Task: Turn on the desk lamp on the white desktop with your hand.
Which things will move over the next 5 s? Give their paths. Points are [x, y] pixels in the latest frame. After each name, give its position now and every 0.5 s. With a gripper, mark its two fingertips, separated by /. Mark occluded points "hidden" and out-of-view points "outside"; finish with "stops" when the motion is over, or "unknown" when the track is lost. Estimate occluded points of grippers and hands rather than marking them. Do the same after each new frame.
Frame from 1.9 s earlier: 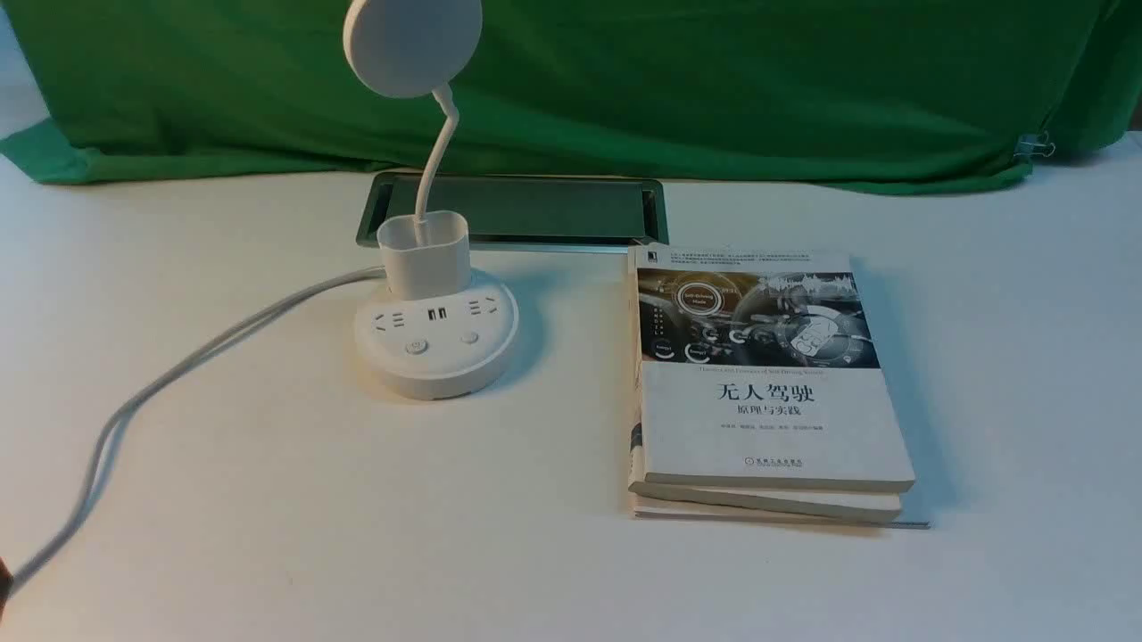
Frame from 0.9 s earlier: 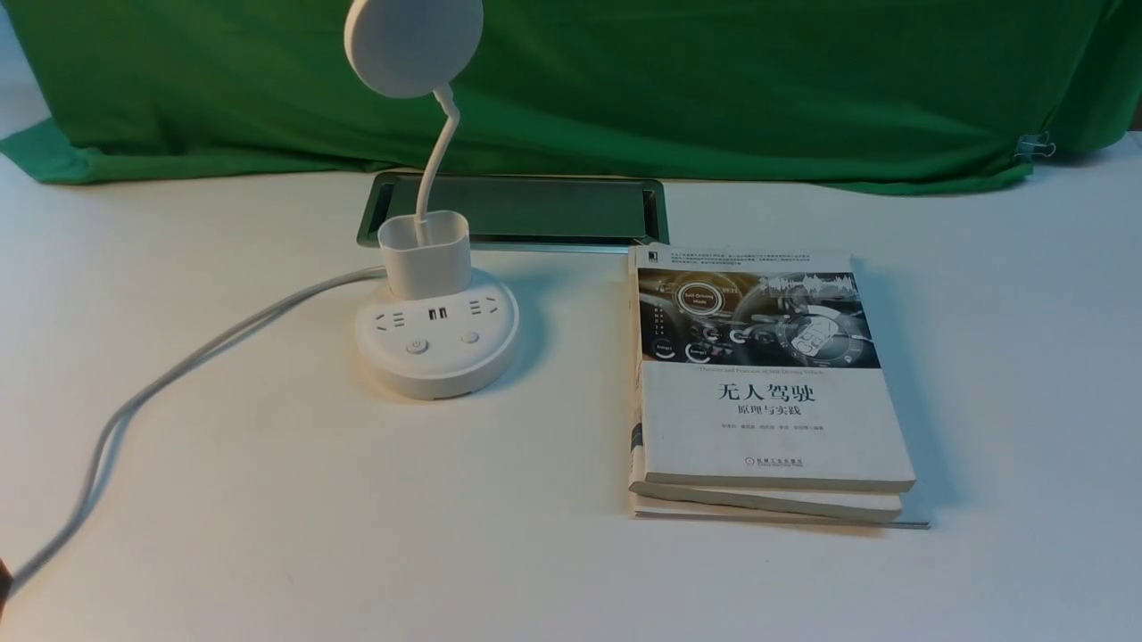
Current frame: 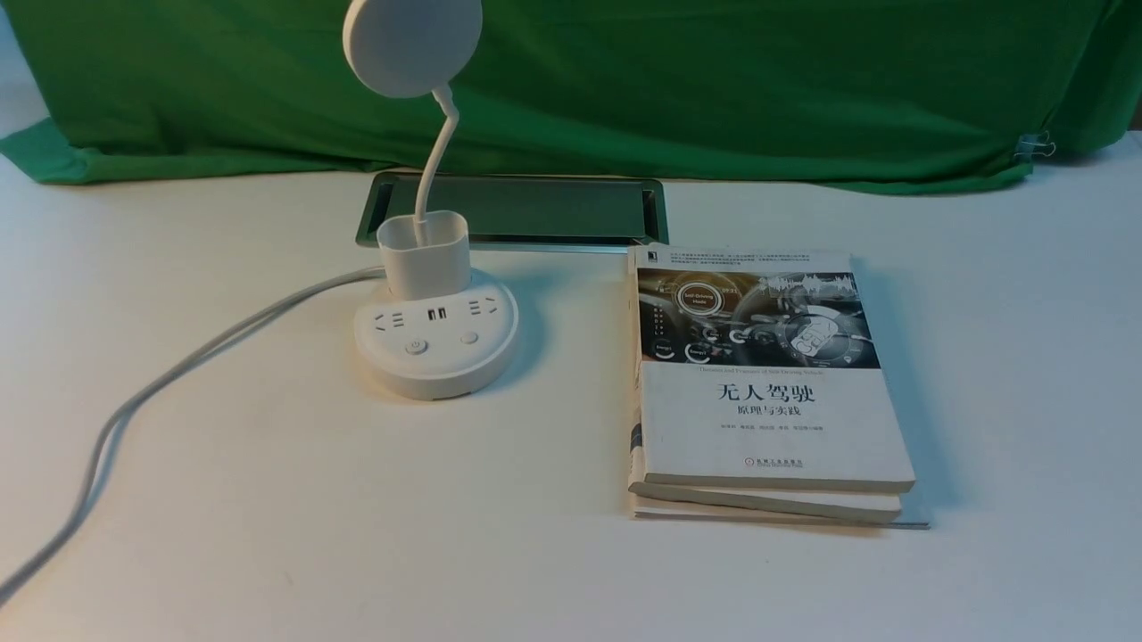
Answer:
robot's left gripper: outside outside [408, 429]/[408, 429] [473, 309]/[473, 309] [467, 321]/[468, 321] [470, 345]/[471, 345] [469, 355]/[470, 355] [459, 365]/[460, 365] [466, 330]/[466, 330] [470, 319]/[470, 319] [470, 320]/[471, 320]

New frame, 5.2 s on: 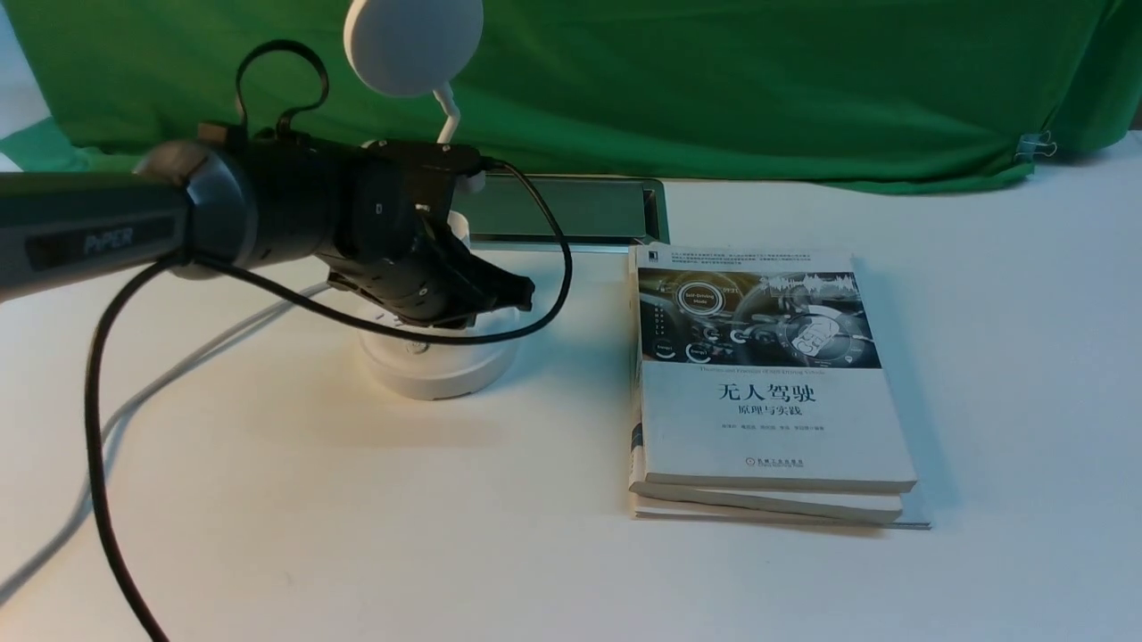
robot's left gripper: [470, 313]/[471, 313] [470, 338]/[470, 338] [468, 346]/[469, 346] [469, 331]/[469, 331] [479, 317]/[479, 317] [479, 323]/[479, 323] [477, 301]/[477, 301] [480, 322]/[480, 322] [477, 318]/[478, 318] [471, 327]/[472, 327] [475, 339]/[476, 339]

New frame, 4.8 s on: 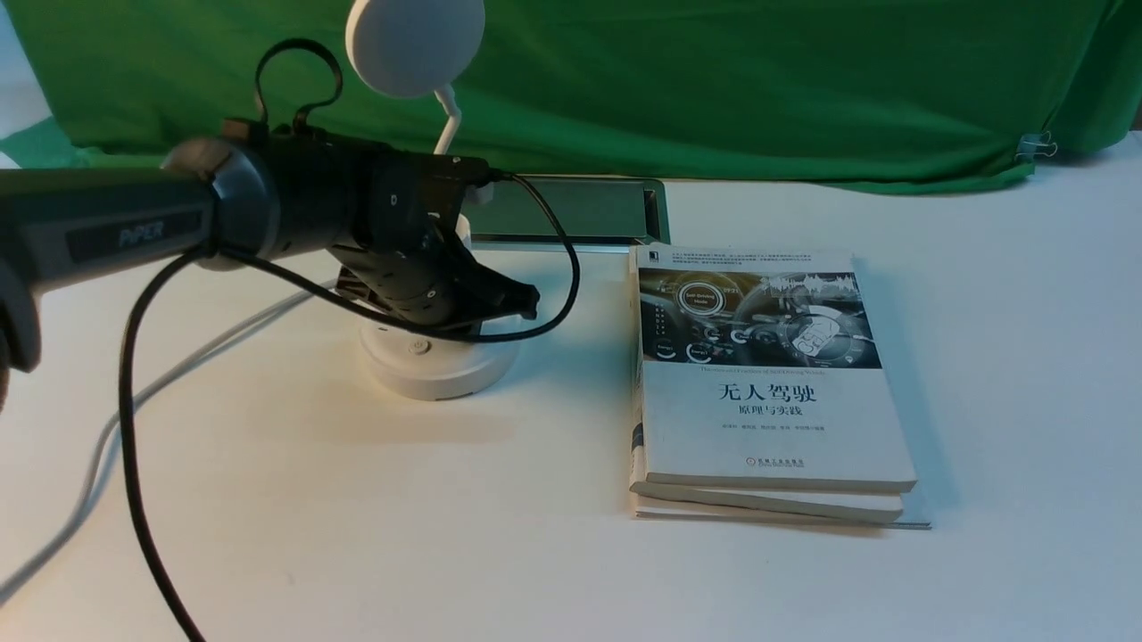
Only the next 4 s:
robot's left gripper: [475, 333]/[475, 333] [474, 326]/[475, 326] [482, 410]/[483, 410] [179, 357]/[180, 357] [187, 560]/[187, 561] outside [15, 571]/[15, 571] stops

